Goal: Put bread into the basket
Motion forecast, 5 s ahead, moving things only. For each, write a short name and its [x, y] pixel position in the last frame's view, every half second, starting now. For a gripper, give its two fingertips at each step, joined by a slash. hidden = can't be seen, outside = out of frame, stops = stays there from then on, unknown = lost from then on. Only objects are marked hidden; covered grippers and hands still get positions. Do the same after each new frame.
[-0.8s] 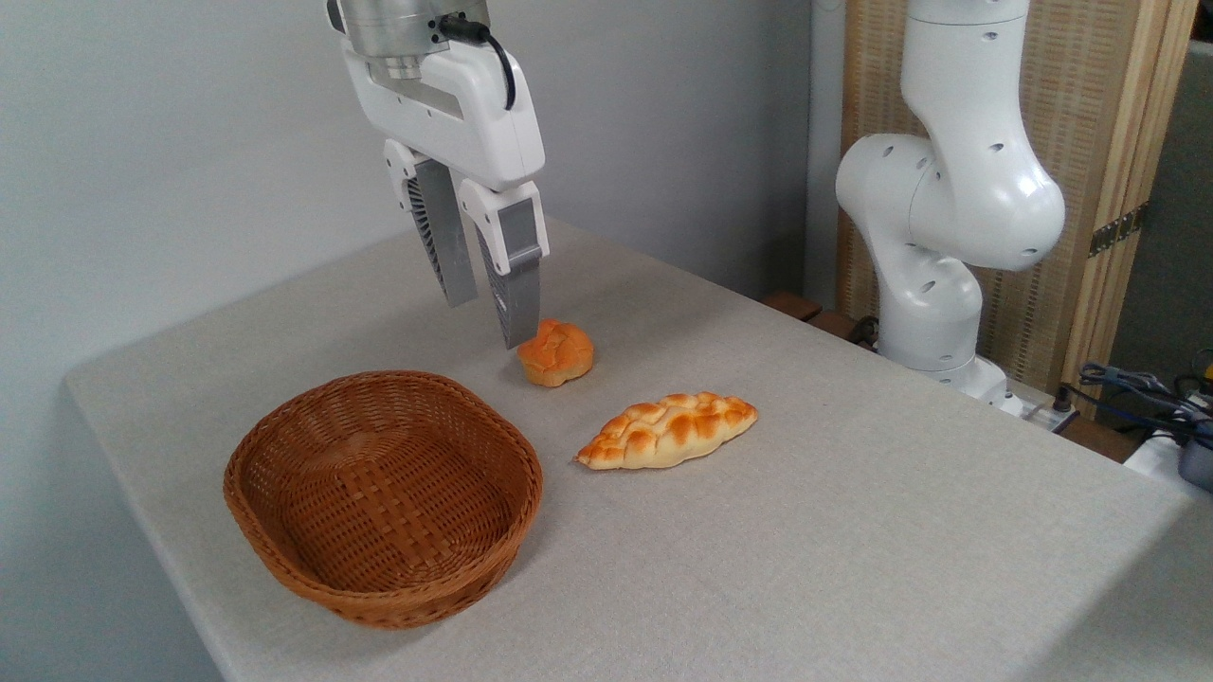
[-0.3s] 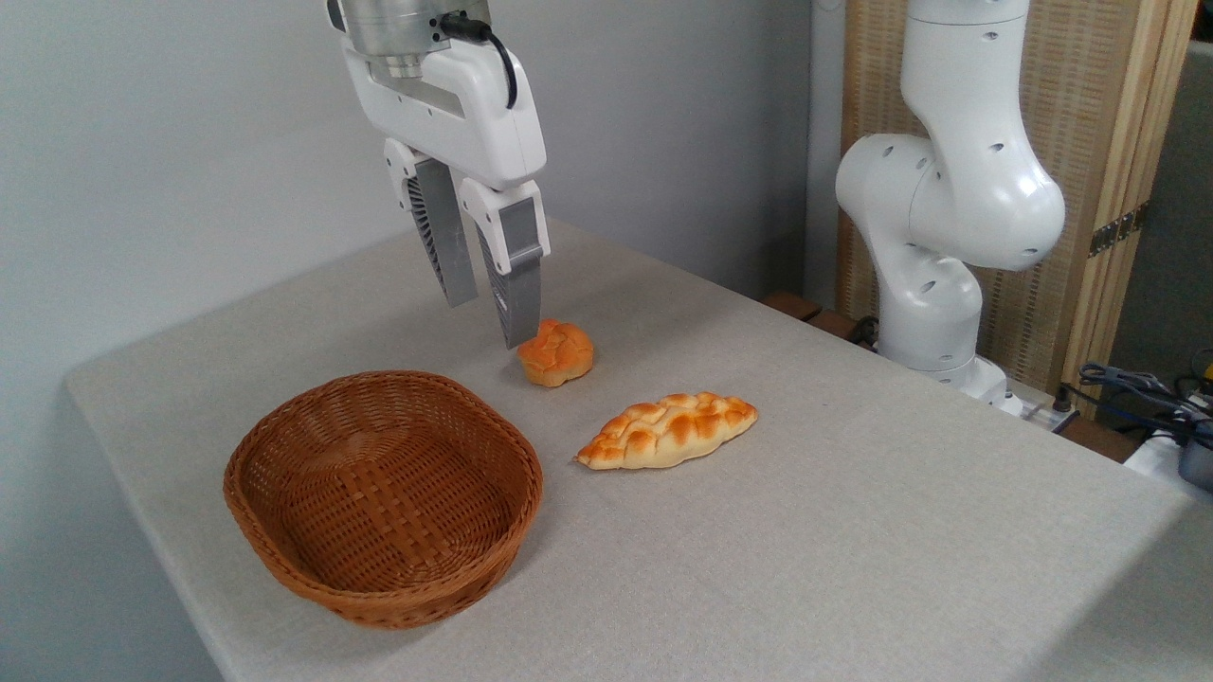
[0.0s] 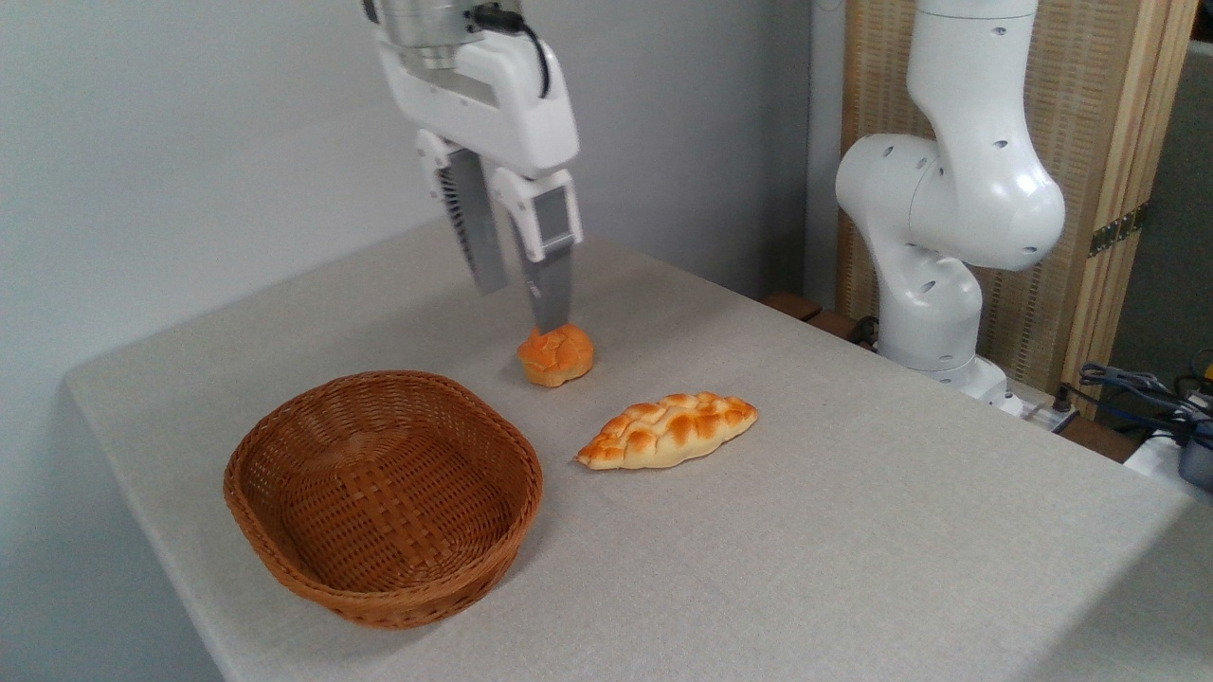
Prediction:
long braided bread: [667, 430] [667, 430] [667, 430] [667, 430] [663, 421] [667, 428] [615, 402] [563, 376] [438, 421] [387, 460] [413, 511]
robot gripper: [493, 290]/[552, 332] [614, 324]/[671, 366] [648, 373]/[696, 419] [669, 396]/[713, 439] [665, 407]/[705, 453] [686, 428]/[697, 443] [635, 398]/[646, 412] [583, 368]/[595, 380] [464, 411]/[478, 422] [413, 443]/[428, 455] [404, 436]/[445, 485]

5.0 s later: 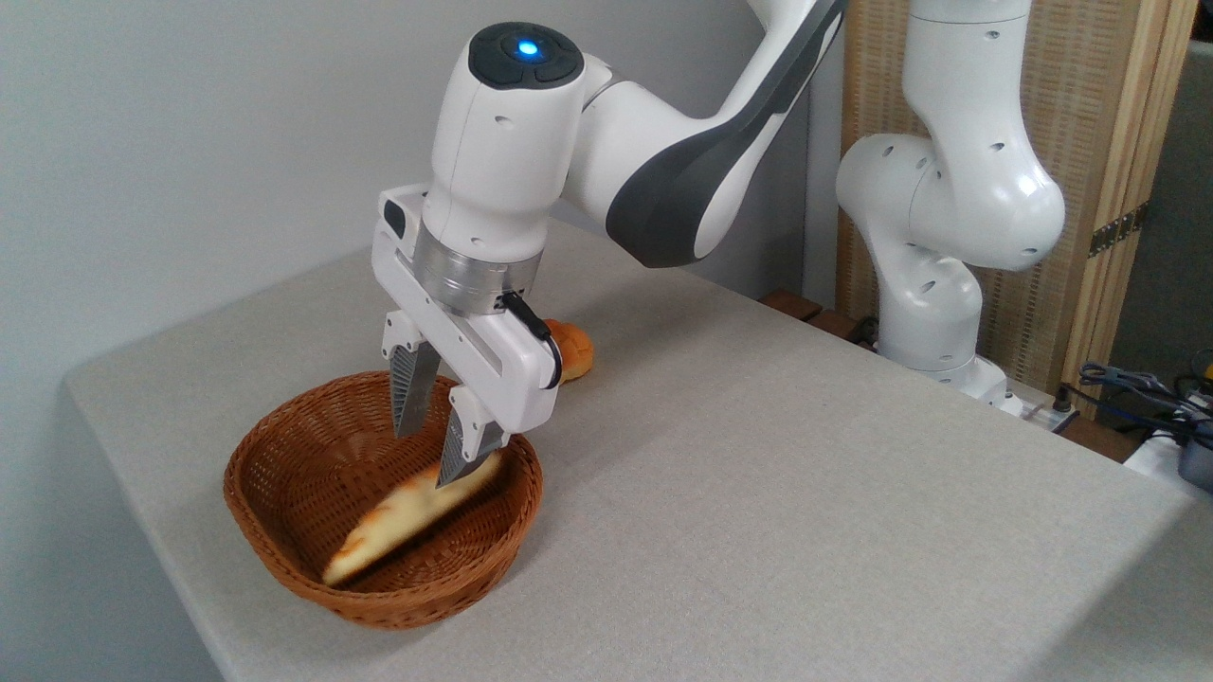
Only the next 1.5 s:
robot gripper: [404, 436]/[445, 485] [444, 371]/[491, 428] [472, 332]/[535, 383] [469, 318]/[536, 362]

